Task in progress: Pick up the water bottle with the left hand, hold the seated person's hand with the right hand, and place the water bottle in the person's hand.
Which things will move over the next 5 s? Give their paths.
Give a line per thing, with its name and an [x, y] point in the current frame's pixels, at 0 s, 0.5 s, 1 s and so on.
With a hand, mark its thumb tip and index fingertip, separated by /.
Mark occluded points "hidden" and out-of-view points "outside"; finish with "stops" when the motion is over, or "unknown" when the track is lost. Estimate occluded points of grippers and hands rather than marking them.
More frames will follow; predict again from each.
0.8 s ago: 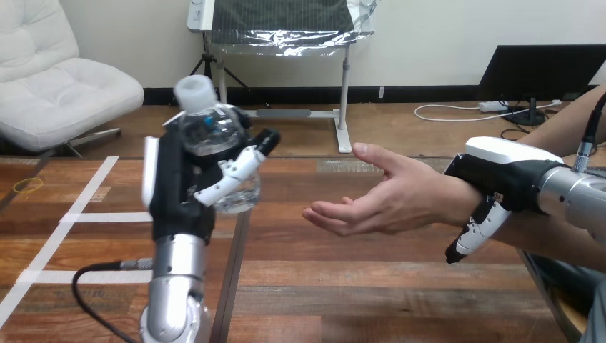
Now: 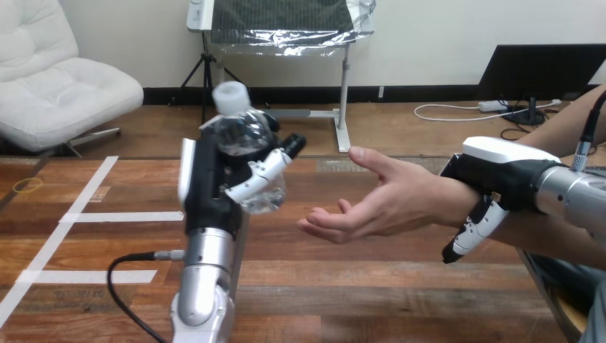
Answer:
clear water bottle: [249, 152] [275, 163] [294, 165] [301, 159] [307, 153] [311, 151] [313, 151] [320, 149] [330, 147] [336, 147] [339, 140]
left robot hand: [301, 140]/[276, 123] [322, 150]/[299, 135] [341, 152]/[320, 137] [349, 148]/[327, 132] [357, 144]/[333, 126] [362, 143]/[338, 124] [365, 144]/[342, 125] [372, 142]/[350, 118] [381, 139]/[361, 106] [369, 122]/[362, 89] [342, 102]/[359, 67]
right robot hand: [447, 259]/[441, 186] [438, 257]/[434, 185] [433, 261]/[427, 187] [428, 258]/[423, 185] [422, 255]/[418, 183] [420, 254]/[416, 183] [419, 255]/[415, 184] [419, 256]/[416, 184] [419, 255]/[418, 185] [409, 243]/[419, 186] [403, 230]/[415, 181]
person's hand: [350, 153]/[307, 217] [342, 150]/[298, 218] [347, 142]/[294, 218] [346, 139]/[296, 212] [344, 135]/[298, 205] [344, 135]/[300, 202] [344, 138]/[301, 202] [349, 142]/[306, 202] [359, 147]/[312, 201] [367, 143]/[316, 196] [372, 136]/[314, 188]

